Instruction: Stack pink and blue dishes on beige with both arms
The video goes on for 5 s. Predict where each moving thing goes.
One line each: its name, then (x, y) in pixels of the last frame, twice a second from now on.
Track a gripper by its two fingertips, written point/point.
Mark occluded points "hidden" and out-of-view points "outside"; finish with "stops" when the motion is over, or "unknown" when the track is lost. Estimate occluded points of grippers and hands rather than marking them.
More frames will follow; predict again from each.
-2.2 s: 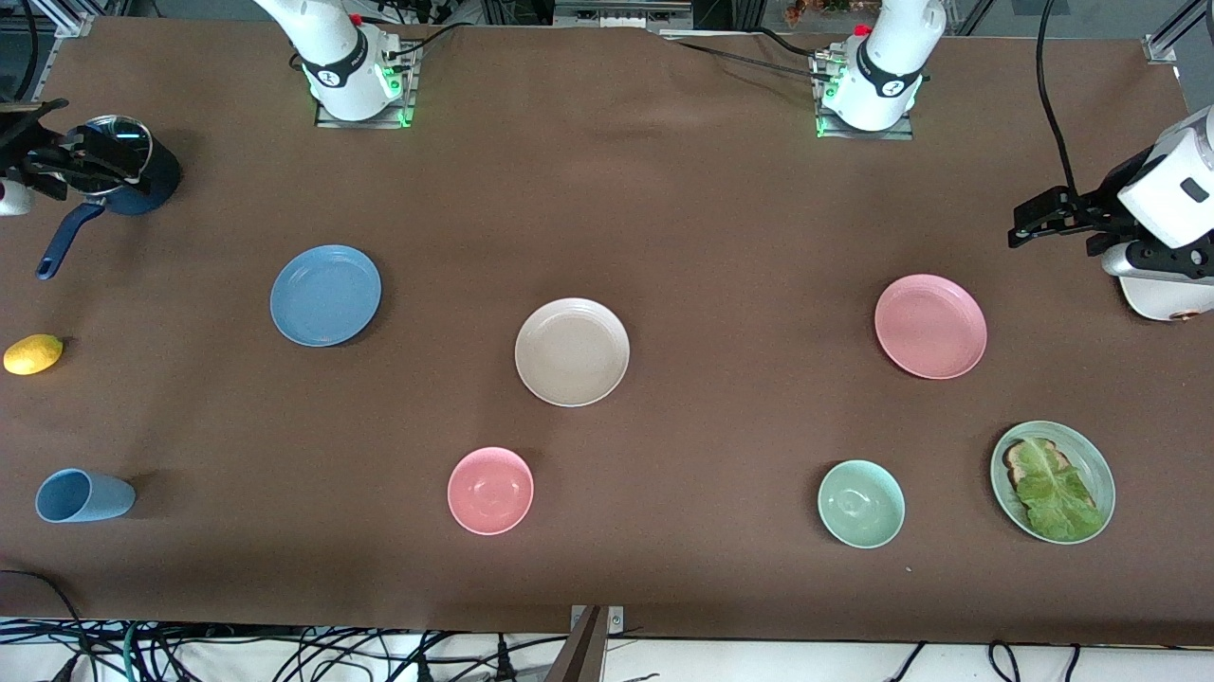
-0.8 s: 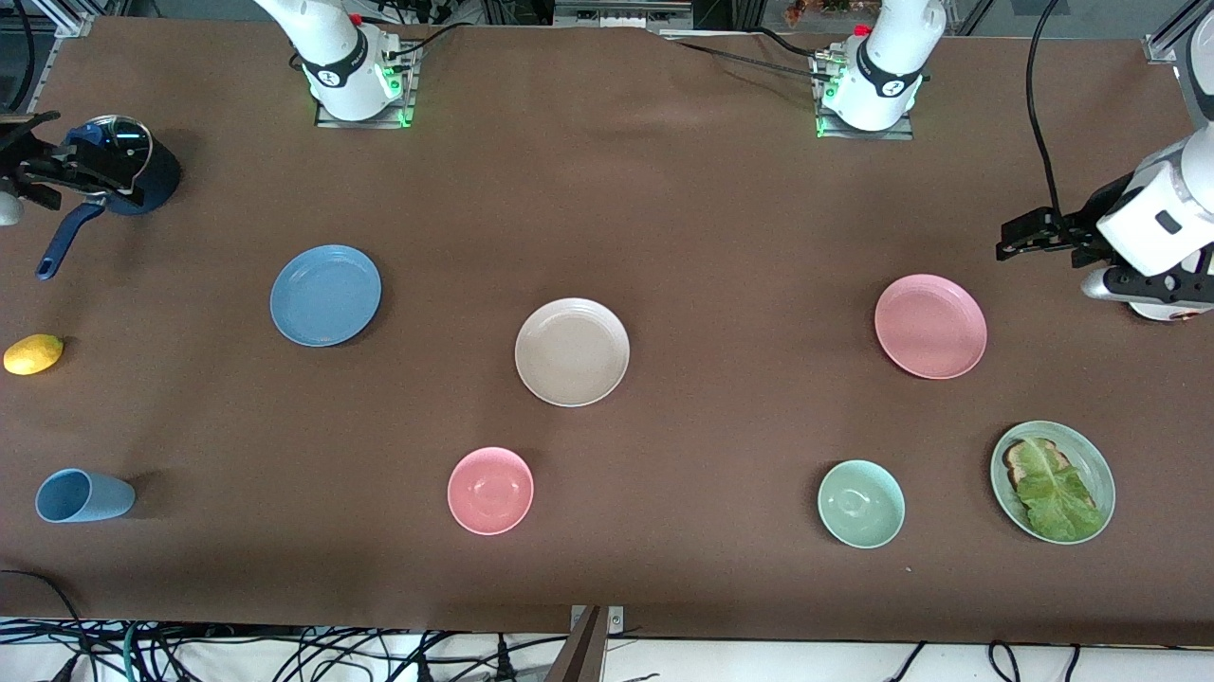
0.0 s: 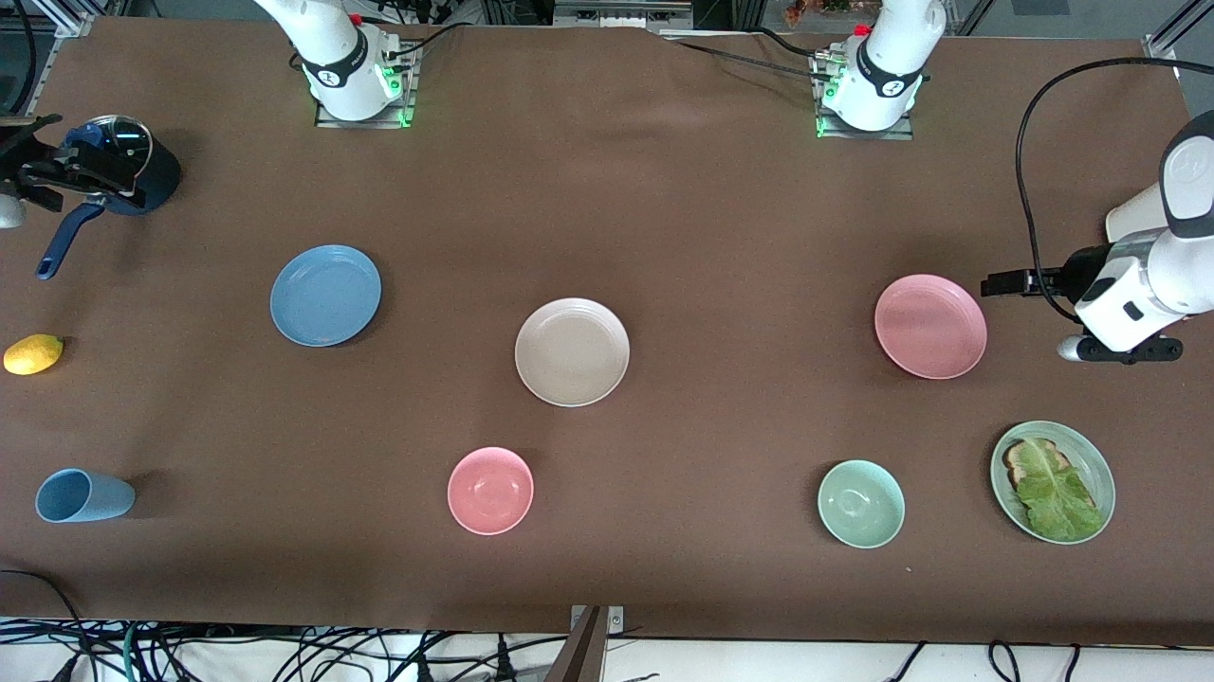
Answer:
pink plate: (929, 326) (929, 326) (929, 326) (929, 326) (929, 326) (922, 323) (915, 320) (899, 328) (872, 336) (753, 342) (665, 344)
robot's left gripper: (985, 289)/(1044, 289) (984, 302)/(1032, 307) (971, 306)/(1016, 315) (973, 305)/(1012, 316) (963, 315)/(1001, 324) (952, 321)/(980, 329) (963, 328)/(965, 328) (964, 329)/(965, 330) (926, 341)/(928, 341) (807, 334)/(810, 334) (701, 326)/(704, 326)

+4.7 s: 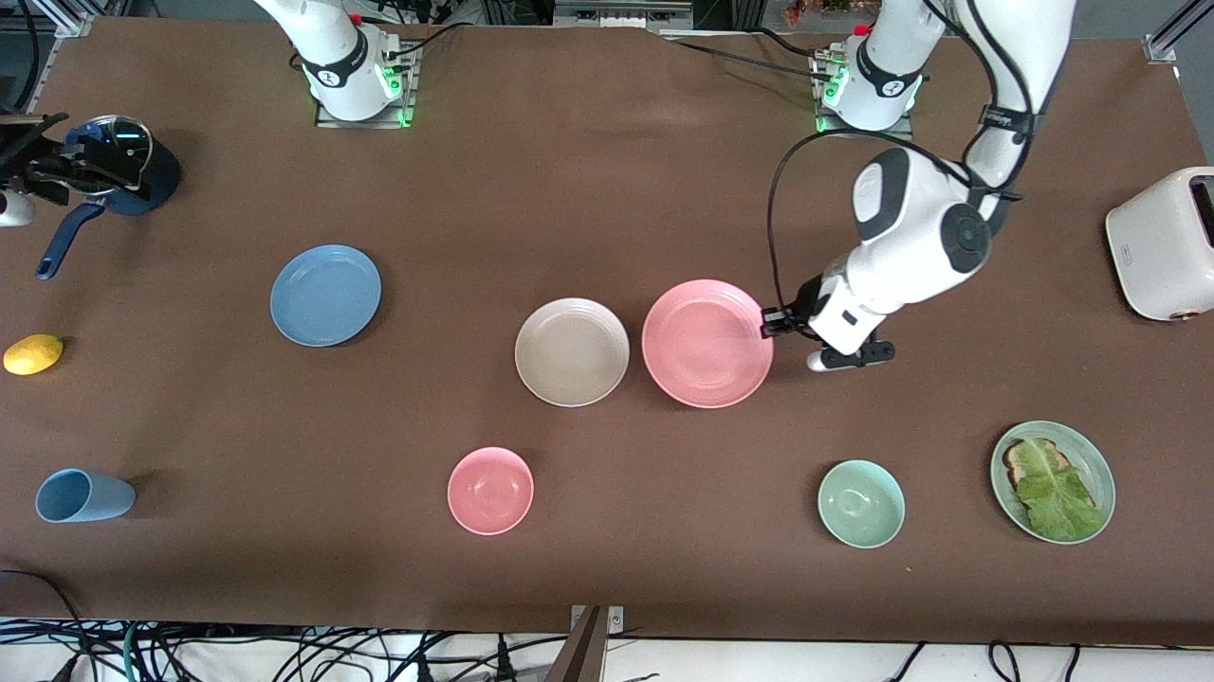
pink plate: (708, 343) (643, 345) (588, 349) (574, 353) stops
robot's left gripper: (764, 333)/(766, 333) (675, 320)/(677, 320) (635, 326)/(637, 325) (620, 327)/(622, 326) (620, 331)/(625, 328) (627, 353)/(657, 340) (750, 354)/(790, 350) (890, 354)/(934, 361) (996, 323)/(1045, 332) (1023, 279)/(1076, 284) (1004, 260)/(1073, 263)
robot's right gripper: (68, 198)/(144, 194) (69, 197)/(144, 194) (68, 197)/(144, 194) (69, 197)/(144, 194) (72, 192)/(147, 189) (129, 215)/(194, 212) (179, 252)/(234, 253) (224, 276)/(265, 278) (249, 295)/(283, 296) (272, 297)/(278, 297) (277, 296)/(278, 296)

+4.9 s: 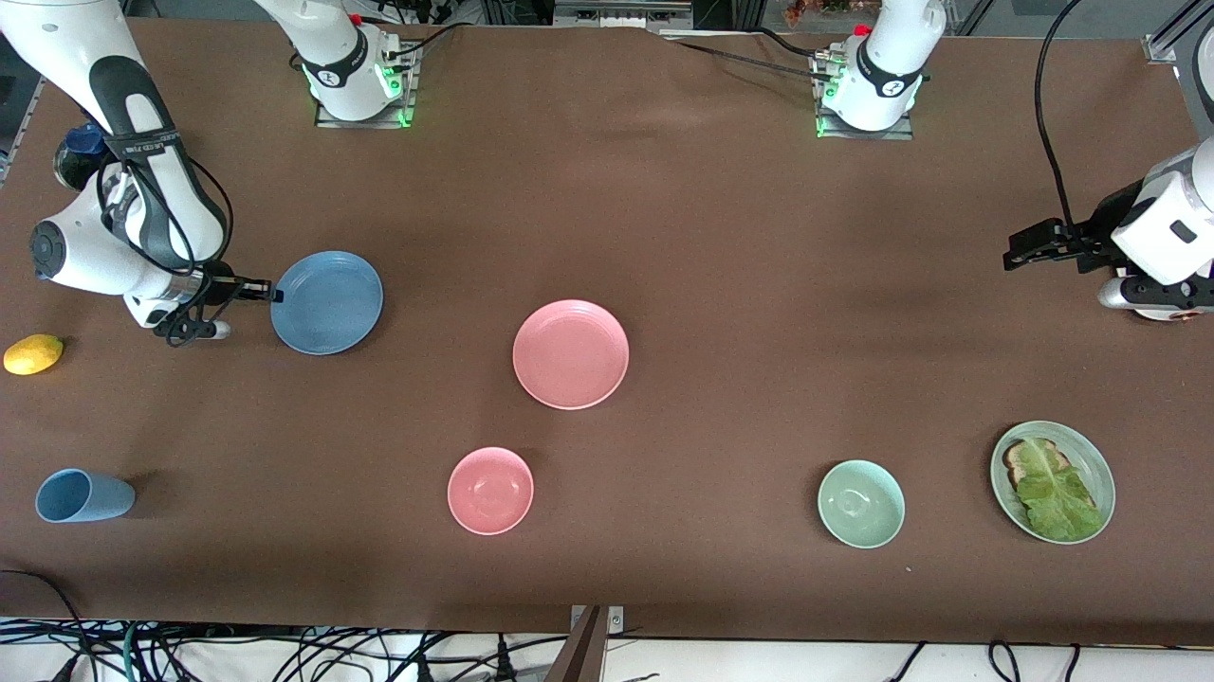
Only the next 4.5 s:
blue plate: (326, 303) (344, 298) (389, 303) (505, 334) (562, 347) stops
robot's right gripper: (275, 297)/(277, 297) (269, 293)/(271, 292) (328, 295)/(330, 295) (460, 324)/(462, 325) (510, 331)/(511, 331) (514, 328)/(516, 328) (480, 333)/(506, 339) (377, 293)/(436, 303) (230, 254)/(298, 261) (98, 196)/(169, 201)

